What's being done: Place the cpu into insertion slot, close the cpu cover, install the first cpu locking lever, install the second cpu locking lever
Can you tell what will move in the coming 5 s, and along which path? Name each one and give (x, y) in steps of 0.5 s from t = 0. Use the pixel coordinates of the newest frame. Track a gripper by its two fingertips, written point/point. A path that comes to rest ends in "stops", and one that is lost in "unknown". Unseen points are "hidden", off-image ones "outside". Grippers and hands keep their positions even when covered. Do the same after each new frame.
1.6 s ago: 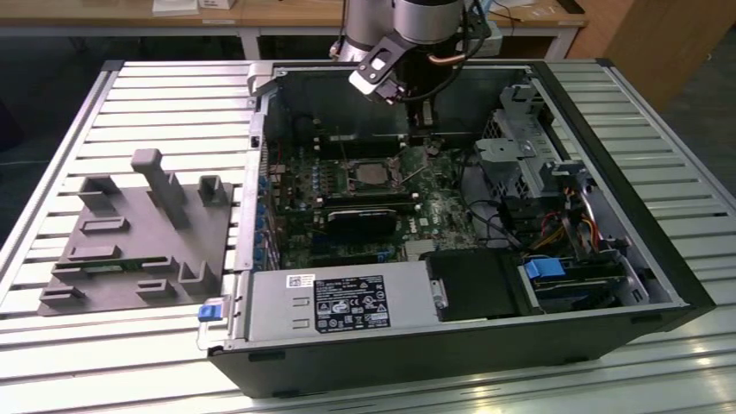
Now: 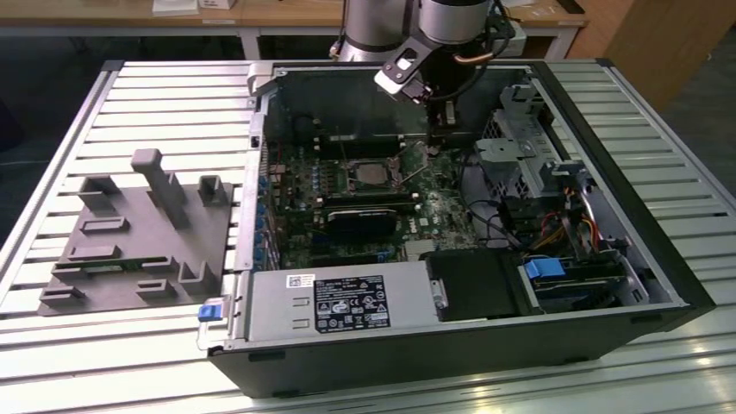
first metal CPU locking lever: (414, 174) (414, 174) (414, 174) (414, 174) (414, 174) (412, 172) (410, 171) (406, 170) (402, 168) (398, 167) (395, 168)
gripper: (436, 144)/(436, 144) (438, 145)/(438, 145) (439, 149)/(439, 149) (440, 152)/(440, 152) (439, 153)/(439, 153) (437, 153)/(437, 153) (428, 154)/(428, 154) (428, 154)/(428, 154) (419, 154)/(419, 154) (407, 155)/(407, 155) (399, 155)/(399, 155)

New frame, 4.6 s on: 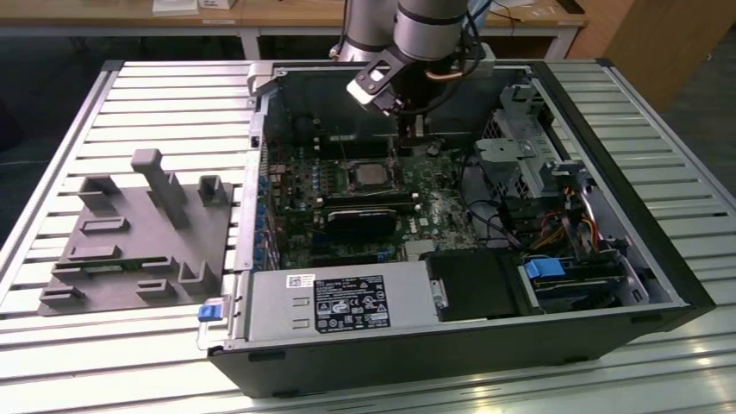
first metal CPU locking lever: (397, 167) (394, 168) (392, 169) (389, 170) (387, 171) (384, 172) stops
gripper: (405, 155)/(405, 155) (399, 155)/(399, 155) (393, 156)/(393, 156) (388, 157)/(388, 157) (383, 158)/(383, 158) (376, 160)/(376, 160) (374, 163)/(374, 163) stops

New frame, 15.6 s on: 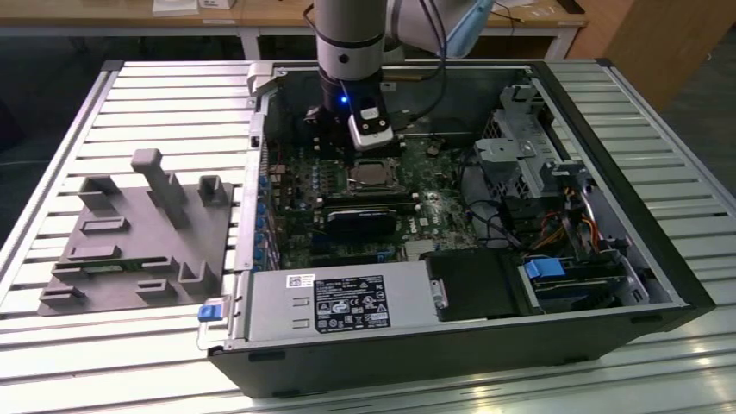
gripper: (351, 163)/(351, 163) (345, 164)/(345, 164) (341, 164)/(341, 164) (341, 162)/(341, 162) (341, 157)/(341, 157) (341, 152)/(341, 152) (340, 148)/(340, 148) (337, 145)/(337, 145) (333, 143)/(333, 143) (331, 137)/(331, 137) (330, 134)/(330, 134)

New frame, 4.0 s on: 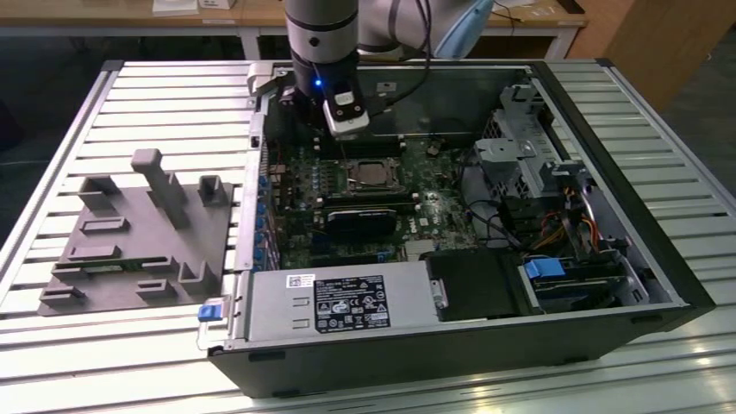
second metal CPU locking lever: (344, 152) (344, 151) (344, 151) (345, 150) (345, 149) (352, 150) (359, 150) (365, 151) stops
gripper: (333, 143)/(333, 143) (331, 137)/(331, 137) (330, 134)/(330, 134) (332, 136)/(332, 136) (338, 136)/(338, 136) (348, 136)/(348, 136) (356, 136)/(356, 136) (357, 136)/(356, 136) (358, 137)/(358, 137) stops

